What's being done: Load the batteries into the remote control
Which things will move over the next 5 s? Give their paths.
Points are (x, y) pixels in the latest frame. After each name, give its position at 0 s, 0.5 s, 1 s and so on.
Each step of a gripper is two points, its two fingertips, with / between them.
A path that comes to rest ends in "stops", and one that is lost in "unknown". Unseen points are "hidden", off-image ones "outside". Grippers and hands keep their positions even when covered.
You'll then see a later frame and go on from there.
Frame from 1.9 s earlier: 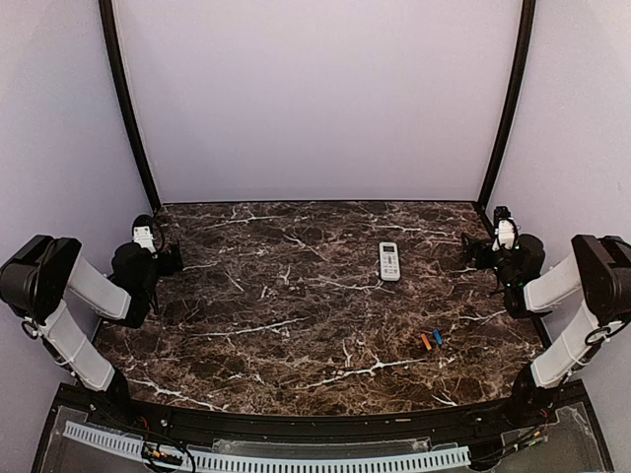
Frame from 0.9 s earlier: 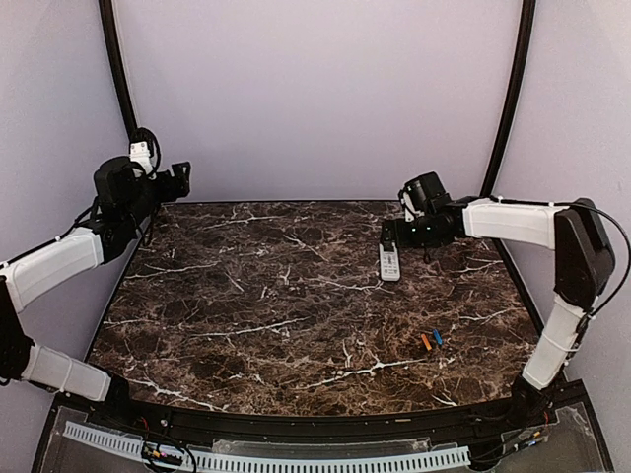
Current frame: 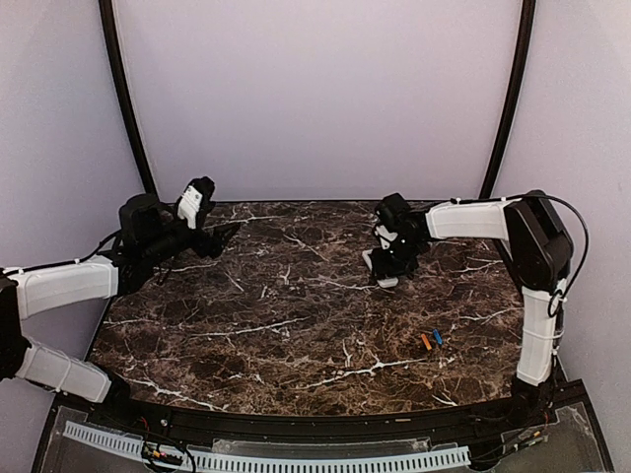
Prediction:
white remote control: (381, 268) (336, 284) (315, 294) (312, 270) (309, 249) (302, 239) (300, 235) (300, 239) (297, 249) (294, 256) (295, 263)
white battery cover: hidden hidden hidden hidden (318, 235) (312, 229) (310, 225) (310, 230) (308, 242) (326, 294) (370, 364)
robot's left gripper: (216, 204)/(239, 225) (293, 258)/(289, 299) (305, 274)/(301, 298) (303, 280)/(302, 289) (303, 252)/(306, 258) (298, 255)/(300, 258) (297, 253)/(299, 256) (298, 256)/(300, 258) (294, 263)/(298, 266) (286, 267)/(292, 269) (288, 281)/(294, 284)
robot's right gripper: (374, 276)/(390, 273) (337, 295)/(349, 288) (317, 307)/(327, 299) (311, 303)/(329, 289) (351, 229)/(364, 189) (313, 250)/(325, 203) (308, 247)/(321, 206) (305, 247)/(316, 212) (306, 254)/(316, 228) (318, 311)/(325, 289) (328, 320)/(339, 297)

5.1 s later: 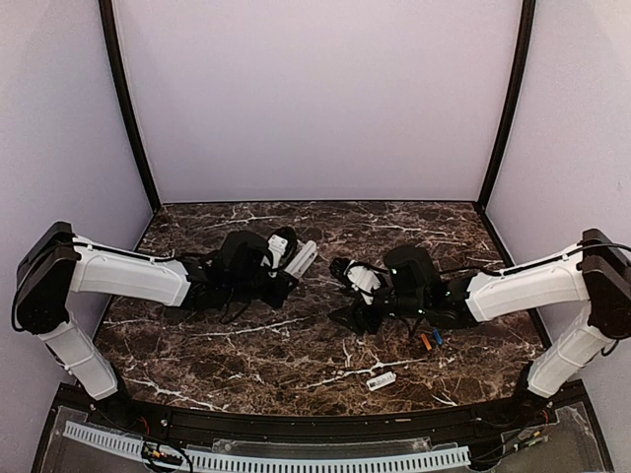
white remote control: (296, 265) (299, 249) (299, 264) (301, 280) (306, 305) (306, 343) (306, 360) stops
robot's left gripper: (289, 278)/(295, 282) (291, 263)/(296, 267) (296, 278)/(299, 281) (295, 288)/(298, 291) (279, 274)/(292, 287) (237, 242)/(260, 252) (233, 241)/(258, 251) (232, 236)/(256, 246) (234, 235)/(257, 245) (242, 249)/(265, 259) (244, 253)/(267, 263)
robot's right gripper: (329, 316)/(342, 294) (325, 300)/(333, 250) (316, 286)/(303, 240) (315, 279)/(305, 256) (321, 303)/(314, 279) (318, 370)/(316, 350) (317, 378)/(319, 346) (304, 319)/(327, 282) (418, 321)/(432, 317) (419, 342)/(432, 339) (414, 346)/(423, 345)

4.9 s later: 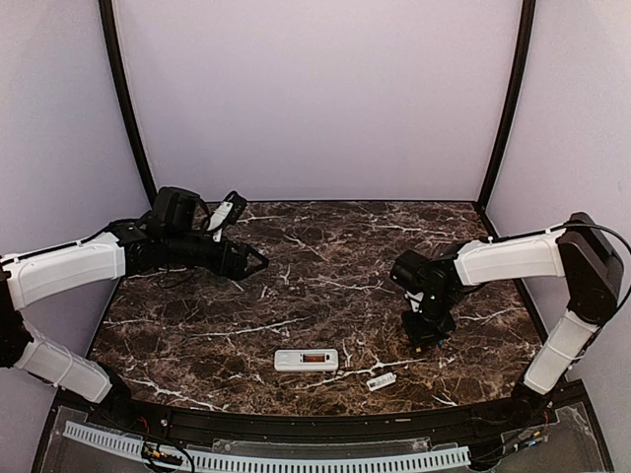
orange battery: (417, 345) (397, 326) (349, 305) (316, 308) (310, 316) hidden hidden hidden hidden hidden (309, 338)
robot's left gripper: (244, 253)/(267, 263) (247, 253)/(267, 261) (270, 266)/(273, 301) (305, 299)/(299, 325) (315, 302)/(311, 313) (312, 303)/(312, 307) (310, 296)/(310, 299) (310, 294)/(310, 298) (310, 296)/(311, 299) (310, 301)/(310, 304) (303, 336)/(303, 340)
robot's right gripper: (414, 346)/(423, 344) (411, 346)/(413, 345) (346, 300)/(348, 300) (320, 322)/(322, 322) (311, 322)/(312, 322) (307, 321)/(317, 317) (310, 307)/(322, 305) (310, 303)/(318, 302) (313, 297)/(317, 297) (314, 300)/(315, 300) (328, 322)/(336, 321)

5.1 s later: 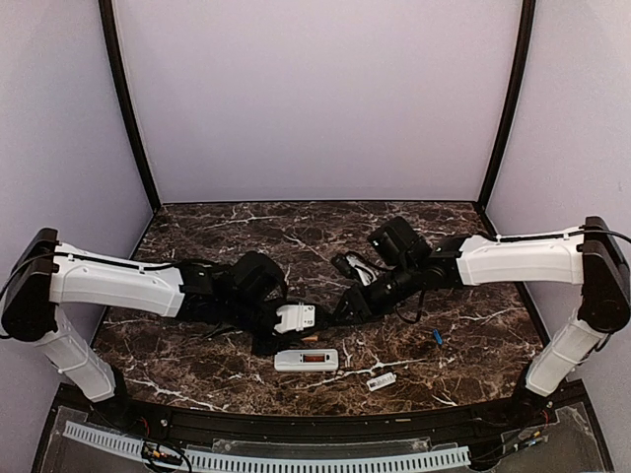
orange battery: (309, 338) (314, 353) (314, 356) stops
robot's left gripper: (303, 341)/(302, 344) (307, 356)/(307, 359) (300, 352)/(301, 357) (301, 356)/(301, 363) (283, 293)/(294, 315) (233, 268)/(258, 280) stops
robot's right gripper: (331, 322)/(339, 321) (341, 334)/(352, 333) (339, 333)/(351, 331) (340, 334)/(352, 333) (330, 321)/(344, 314) (310, 347)/(314, 331) (312, 357)/(315, 344) (312, 361)/(314, 352) (312, 360)/(314, 350) (311, 360)/(313, 346) (311, 360)/(314, 345)

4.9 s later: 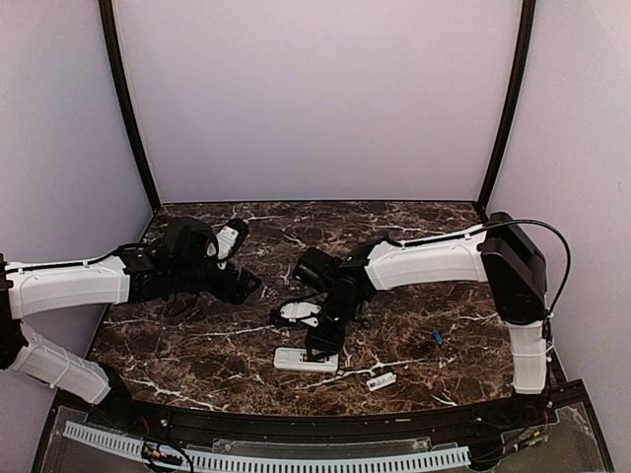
blue battery: (437, 337) (437, 337) (437, 337) (437, 337) (437, 337) (437, 337) (437, 337) (437, 337) (426, 329) (395, 307) (338, 303)
robot's left gripper: (234, 268)/(259, 282) (234, 269)/(259, 283) (234, 269)/(259, 283) (234, 269)/(259, 283) (234, 269)/(259, 283) (234, 269)/(259, 283) (235, 270)/(260, 284) (235, 269)/(260, 284) (235, 269)/(260, 284) (239, 267)/(261, 282) (279, 278)/(283, 322)
robot's right gripper: (311, 360)/(314, 345) (311, 357)/(313, 347) (311, 358)/(313, 347) (312, 358)/(313, 349) (311, 359)/(313, 346) (308, 318)/(315, 305) (422, 322)/(445, 319) (430, 332)/(446, 332) (434, 339)/(443, 339) (421, 331)/(422, 331) (325, 302)/(327, 301)

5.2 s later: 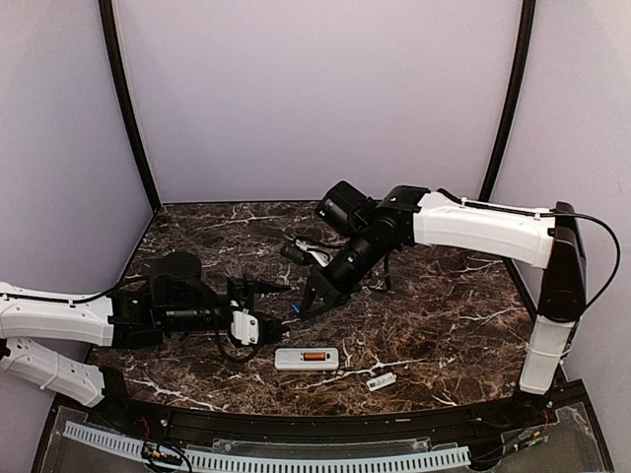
blue battery: (298, 310) (293, 316) (293, 316) (293, 309) (289, 297) (290, 297) (290, 297) (305, 319) (320, 346) (318, 350) (318, 353)
robot's left gripper: (290, 289)/(289, 326) (295, 304)/(292, 322) (293, 313)/(292, 317) (290, 303)/(290, 307) (288, 297)/(289, 301) (288, 298)/(290, 302) (288, 298)/(289, 302) (284, 299)/(291, 341) (288, 336)/(287, 374) (296, 336)/(296, 368) (295, 339)/(294, 370)
robot's right gripper: (303, 317)/(304, 316) (296, 321)/(297, 321) (297, 324)/(298, 324) (297, 308)/(311, 303) (300, 269)/(319, 269) (294, 289)/(303, 289) (294, 294)/(295, 294) (309, 314)/(311, 314) (323, 342)/(325, 342) (321, 347)/(323, 348) (321, 351)/(322, 351)

